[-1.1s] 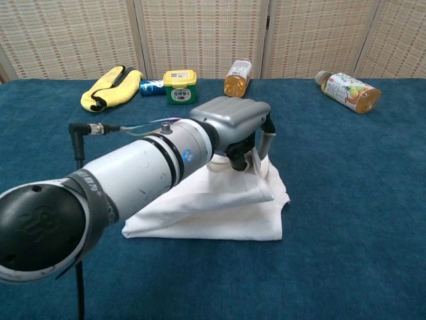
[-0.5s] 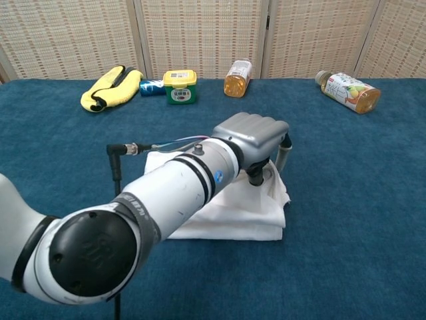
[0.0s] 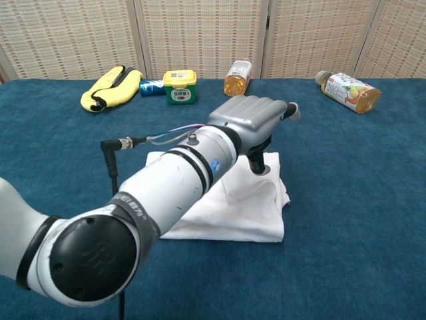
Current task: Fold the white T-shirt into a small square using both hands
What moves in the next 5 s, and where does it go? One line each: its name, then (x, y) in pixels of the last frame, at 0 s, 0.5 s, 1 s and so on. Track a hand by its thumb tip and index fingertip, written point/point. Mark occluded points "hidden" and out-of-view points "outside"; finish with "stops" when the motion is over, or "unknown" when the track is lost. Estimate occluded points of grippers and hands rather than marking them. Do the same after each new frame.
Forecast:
five-fingered robot hand: (268, 169)/(297, 119) (244, 193)/(284, 145) (229, 197)/(267, 156) (230, 190)/(261, 158) (224, 198)/(254, 170) (233, 187)/(246, 171) (233, 180)/(244, 166) (229, 190)/(240, 179) (236, 175)/(242, 174) (244, 159)/(250, 157) (250, 153)/(259, 138)

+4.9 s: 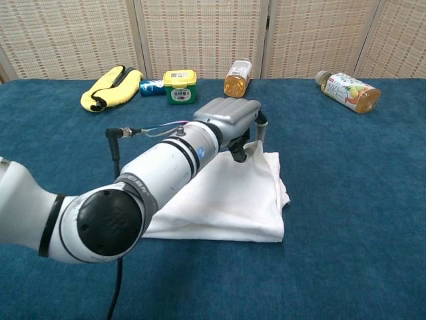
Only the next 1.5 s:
five-fingered robot hand: (252, 152)/(259, 147) (239, 157)/(259, 101) (196, 143)/(217, 81) (142, 135)/(167, 69)

